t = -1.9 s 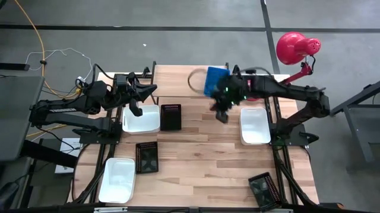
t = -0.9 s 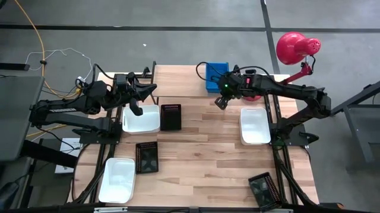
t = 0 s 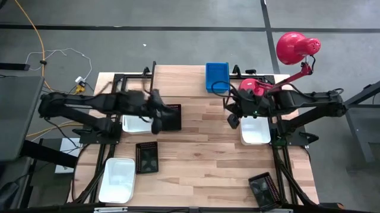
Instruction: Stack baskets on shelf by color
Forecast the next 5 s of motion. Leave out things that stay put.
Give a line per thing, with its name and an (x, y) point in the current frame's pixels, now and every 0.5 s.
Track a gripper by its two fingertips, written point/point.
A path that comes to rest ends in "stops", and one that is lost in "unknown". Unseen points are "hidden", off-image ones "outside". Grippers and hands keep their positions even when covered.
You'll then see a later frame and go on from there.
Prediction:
black basket: (171, 117) (171, 117) (171, 118) (176, 129) (181, 90) (187, 79) (194, 78) stops
robot's left gripper: (175, 111)/(176, 115) (177, 126)/(177, 136) (174, 127)/(174, 134) (177, 142)/(177, 142) (184, 105)/(184, 105) (195, 92)/(195, 92) (196, 92)/(196, 92) (197, 92)/(197, 92) (197, 90)/(197, 92) (196, 87)/(196, 94) (194, 96)/(195, 103)

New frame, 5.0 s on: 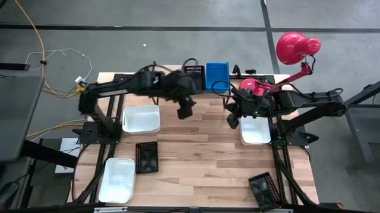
black basket: (265, 191) (265, 191) (265, 191) (265, 191) (265, 191) (266, 189) (255, 184) (218, 137) (194, 84) (194, 70) (195, 73)
robot's left gripper: (194, 96)/(195, 103) (171, 113)/(171, 120) (159, 109)/(160, 116) stops
robot's right gripper: (224, 107)/(224, 107) (224, 110)/(224, 110) (227, 140)/(228, 139) (257, 195)/(259, 186) outside/(269, 208) outside/(263, 206) (258, 205)/(257, 205) (210, 156)/(210, 156) (190, 88)/(190, 88) stops

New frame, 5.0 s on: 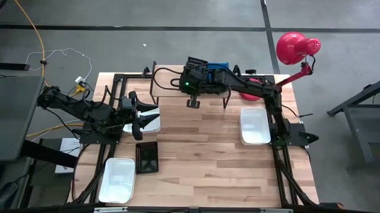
robot's left gripper: (158, 107)/(160, 114) (158, 107)/(160, 114) (158, 107)/(160, 114) (158, 107)/(160, 115) (168, 82)/(171, 87) (180, 76)/(180, 76) (185, 80)/(185, 80) (179, 72)/(179, 72) (166, 85)/(166, 85) (148, 92)/(148, 92) (148, 92)/(148, 92)
robot's right gripper: (189, 88)/(189, 88) (188, 89)/(188, 89) (187, 90)/(188, 85) (191, 87)/(192, 81) (201, 85)/(203, 79) (210, 87)/(212, 81) (210, 86)/(213, 79) (206, 81)/(209, 75) (181, 82)/(184, 76) (185, 76)/(185, 75) (186, 76)/(187, 76)

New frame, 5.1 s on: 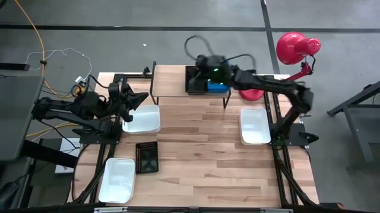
robot's left gripper: (148, 94)/(148, 94) (159, 113)/(158, 114) (156, 149)/(154, 156) (148, 167)/(147, 177) (148, 168)/(148, 177) (149, 166)/(149, 176) (149, 166)/(149, 175) (150, 168)/(150, 177) (148, 171)/(148, 178) (148, 175)/(148, 175) (148, 173)/(148, 173)
robot's right gripper: (186, 71)/(186, 71) (207, 110)/(207, 110) (213, 118)/(213, 118) (216, 119)/(216, 119) (218, 120)/(218, 120) (227, 124)/(227, 124) (227, 109)/(227, 109) (228, 106)/(228, 106) stops

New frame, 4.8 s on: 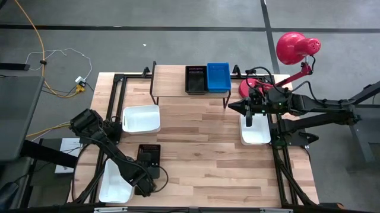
black basket: (148, 161) (157, 153) (165, 145) (177, 107) (191, 67) (199, 69) (199, 70) (198, 72) (196, 73) stops
robot's left gripper: (148, 174)/(148, 174) (151, 167)/(151, 167) (161, 161)/(161, 161) (178, 122)/(178, 122) (196, 85)/(196, 85) (203, 86)/(203, 86) (201, 87)/(201, 87) (199, 88)/(199, 88) (197, 90)/(197, 90) stops

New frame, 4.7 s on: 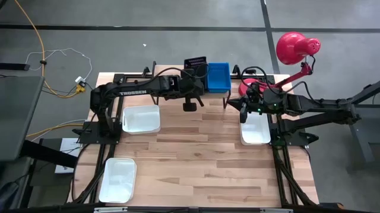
robot's left gripper: (197, 89)/(197, 89) (197, 88)/(197, 91) (197, 85)/(198, 92) (194, 77)/(195, 87) (188, 80)/(190, 84) (163, 103)/(163, 103) (150, 106)/(150, 106) stops
robot's right gripper: (227, 101)/(227, 101) (227, 101)/(227, 101) (227, 101)/(227, 101) (227, 101)/(227, 101) (226, 102)/(226, 102) (225, 105)/(225, 105) (225, 103)/(225, 103) (226, 108)/(226, 108) (248, 139)/(248, 135) (253, 149)/(255, 141) (250, 149)/(252, 142)

